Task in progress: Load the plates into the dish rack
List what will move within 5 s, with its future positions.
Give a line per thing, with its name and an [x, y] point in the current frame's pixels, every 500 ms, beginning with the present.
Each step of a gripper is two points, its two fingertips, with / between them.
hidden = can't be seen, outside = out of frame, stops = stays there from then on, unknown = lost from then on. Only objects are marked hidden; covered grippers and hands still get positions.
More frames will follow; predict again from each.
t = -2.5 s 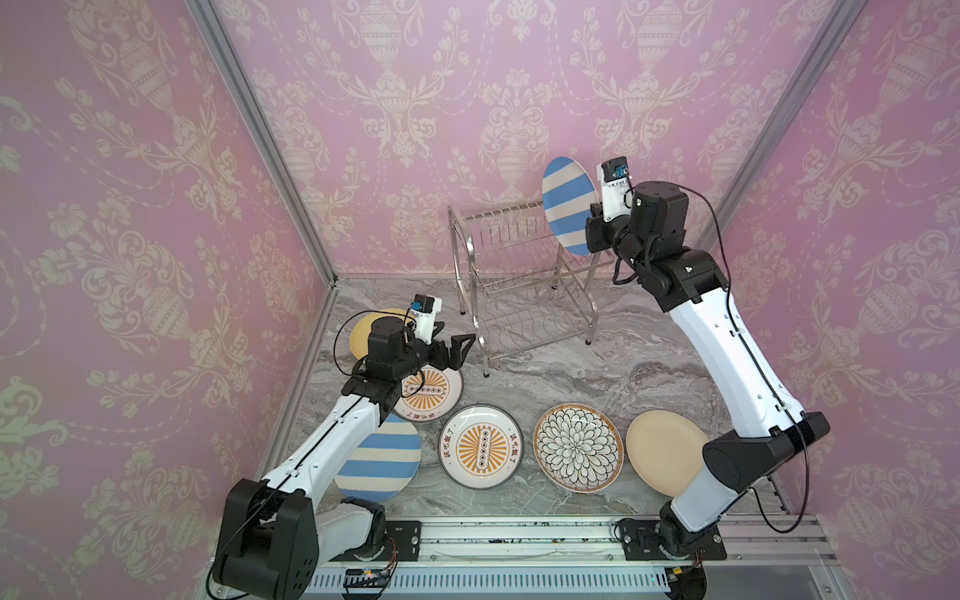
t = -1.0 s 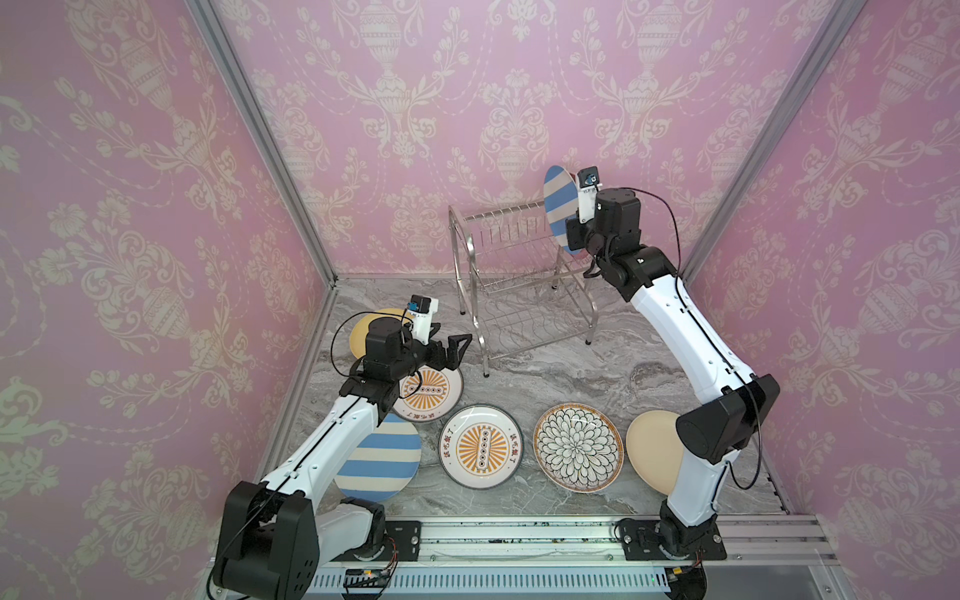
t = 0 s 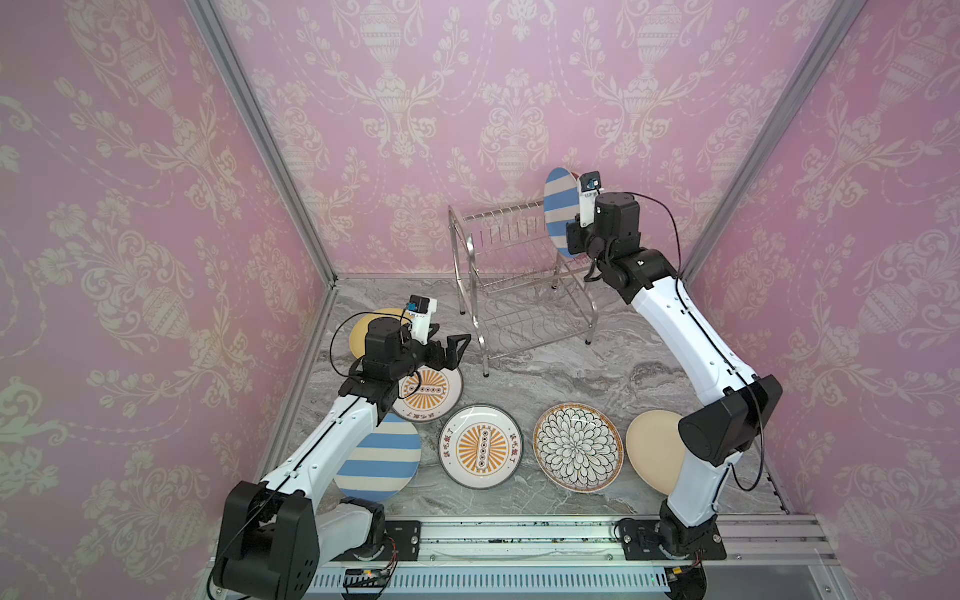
robot's right gripper: [579, 216]/[584, 215] [574, 218]/[586, 215] [577, 206]/[589, 203] [577, 210]/[579, 209] [573, 204]/[575, 203] [573, 194]/[575, 193] [569, 203]/[571, 202] [572, 201]/[573, 200] [573, 202]/[574, 201] [565, 208]/[579, 203] [570, 199]/[588, 193]

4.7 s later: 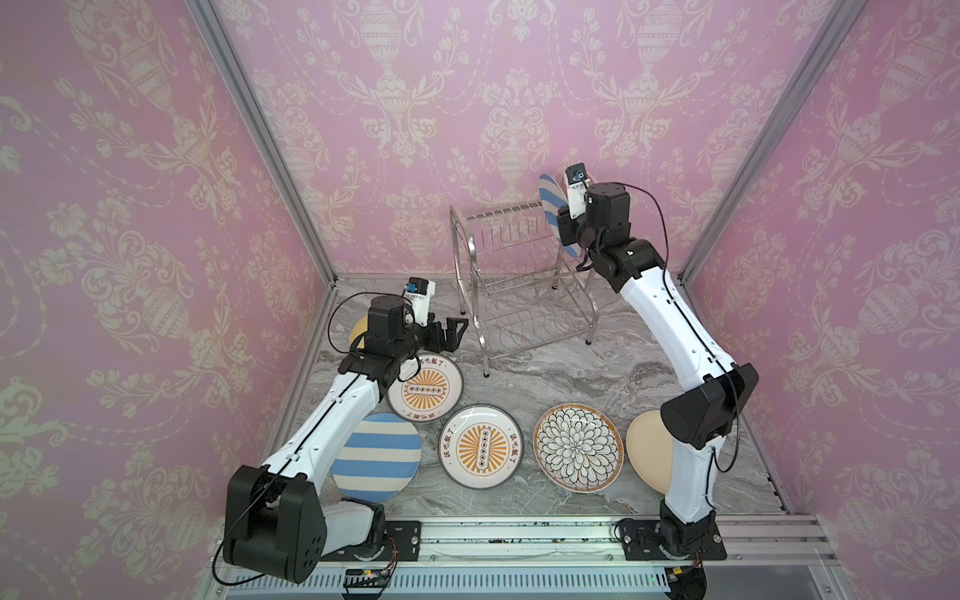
robot's left gripper: [434, 316]/[466, 322] [432, 315]/[465, 321] [431, 314]/[465, 321] [431, 316]/[464, 322] [430, 319]/[464, 325] [417, 328]/[453, 330] [448, 384]/[482, 388] [465, 388]/[497, 395] stops
robot's right gripper: [565, 207]/[581, 202] [572, 195]/[590, 190] [581, 189]/[602, 183] [588, 184]/[616, 177] [587, 197]/[621, 188] [611, 305]/[648, 298] [607, 424]/[638, 431] [619, 441]/[648, 461] [619, 412]/[645, 433] [615, 403]/[640, 423] [613, 395]/[638, 415]

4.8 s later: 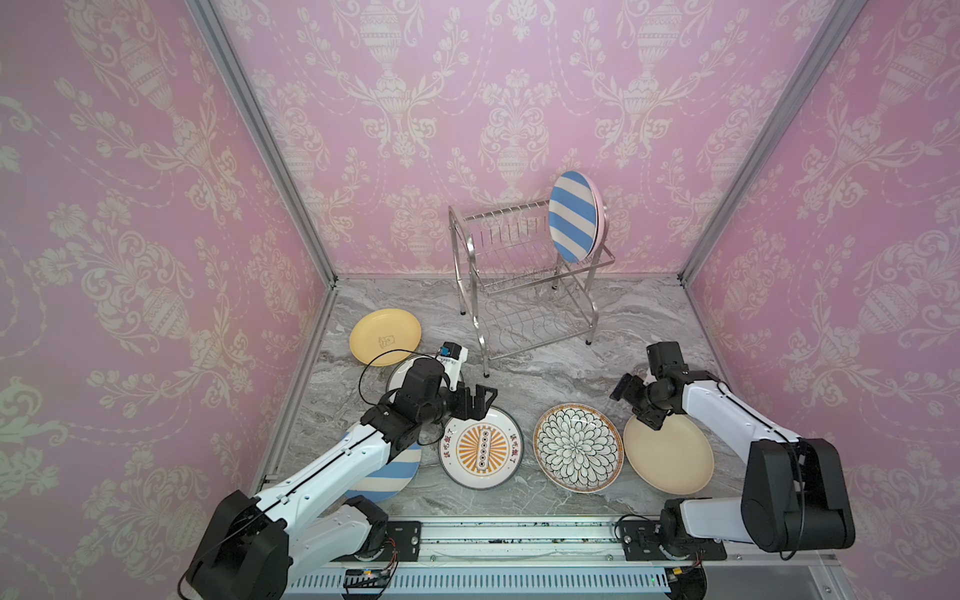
plain cream plate: [669, 451] [669, 451] [660, 435] [636, 395] [630, 384] [630, 384] [630, 384] [630, 384] [633, 379] [655, 364] [666, 281]
robot's left gripper: [464, 386]/[496, 393] [462, 384]/[494, 391] [461, 384]/[493, 391] [458, 381]/[491, 388] [453, 366]/[486, 372] [460, 363]/[492, 370] [459, 363]/[491, 369] [458, 361]/[490, 368] [457, 364]/[490, 371] [456, 355]/[488, 362] [440, 329]/[473, 334]
robot's right gripper: [612, 396]/[637, 416] [615, 396]/[641, 417] [608, 386]/[633, 406] [589, 335]/[612, 351] [641, 374]/[666, 396] [654, 402]/[673, 425] [651, 405]/[660, 418] [651, 404]/[656, 412] [653, 407]/[654, 408] [686, 387]/[687, 388] [730, 306]/[732, 307]

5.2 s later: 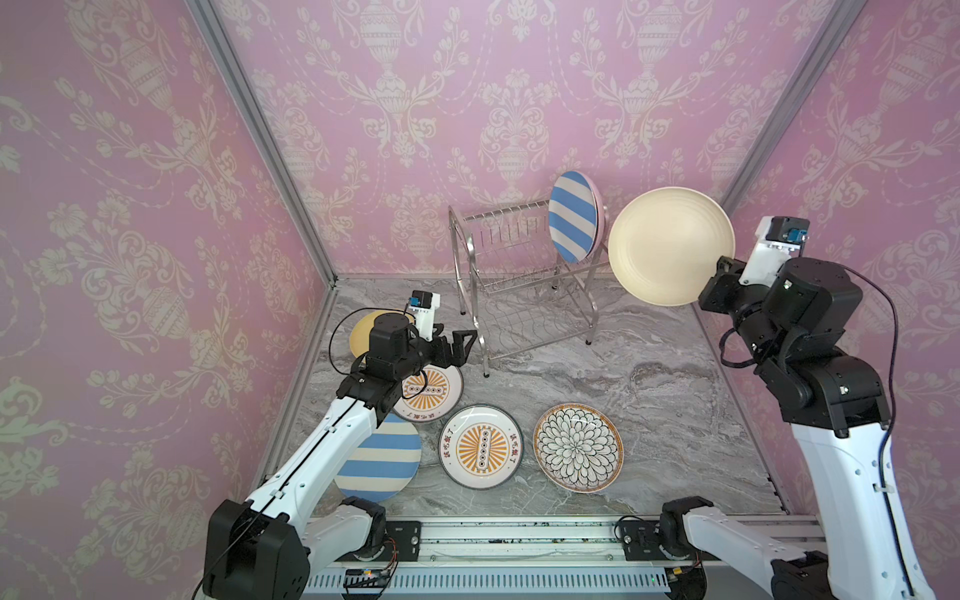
plain cream plate: [670, 246] [587, 196] [552, 207] [554, 202] [549, 216] [557, 210] [555, 216] stops
robot's right gripper: [718, 258]/[720, 259] [624, 186]/[625, 185] [592, 201]/[594, 201] [589, 197]/[590, 196] [588, 207]/[589, 207] [592, 204]/[593, 204] [586, 208]/[588, 208] [582, 213]/[588, 212] [576, 215]/[592, 211] [587, 214]/[622, 207] [580, 217]/[621, 208]

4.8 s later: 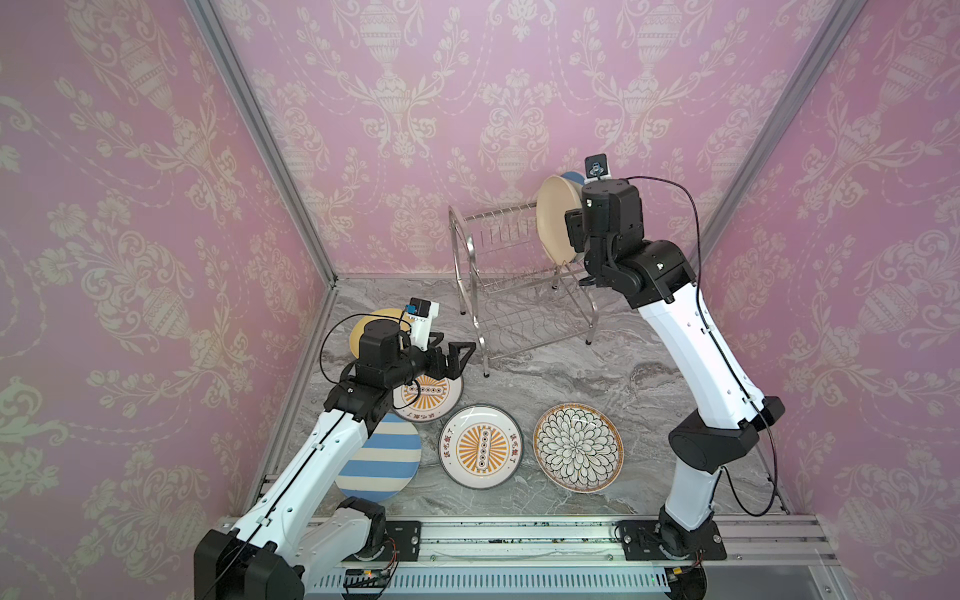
robot's left gripper: [443, 336]/[474, 346] [439, 338]/[472, 348] [441, 346]/[473, 354] [441, 360]/[472, 365] [444, 365]/[474, 370] stops
robot's right gripper: [584, 211]/[625, 203] [603, 256]/[648, 249] [617, 375]/[655, 375] [611, 430]/[646, 436] [612, 436]/[643, 449] [608, 452]/[633, 465] [609, 456]/[623, 464] [608, 457]/[616, 463] [610, 457]/[613, 459] [609, 453]/[611, 454] [621, 441]/[623, 442]

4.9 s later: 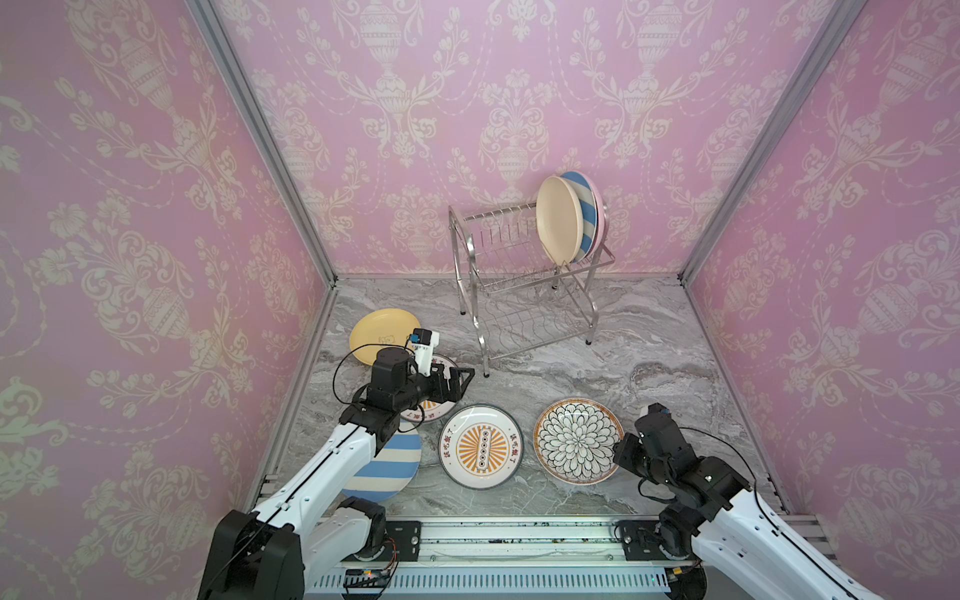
petal-patterned plate with orange rim: [579, 441] [603, 390] [606, 322] [582, 257] [559, 226] [542, 210] [549, 199] [542, 211] [536, 221] [543, 209] [542, 215]
robot's left gripper: [444, 367]/[474, 372] [444, 351]/[475, 358] [442, 322]/[475, 333] [451, 298]/[483, 310] [453, 296]/[484, 308] [444, 308]/[473, 316] [439, 312]/[467, 318] stops
robot's right gripper: [615, 447]/[617, 448] [642, 393]/[645, 393] [660, 305]/[663, 305] [618, 238]/[622, 238] [586, 185]/[589, 184] [556, 188]/[558, 187] [567, 179]/[570, 178] [561, 190]/[564, 189] [553, 206]/[555, 204] [562, 190]/[564, 189] [560, 200]/[562, 199]

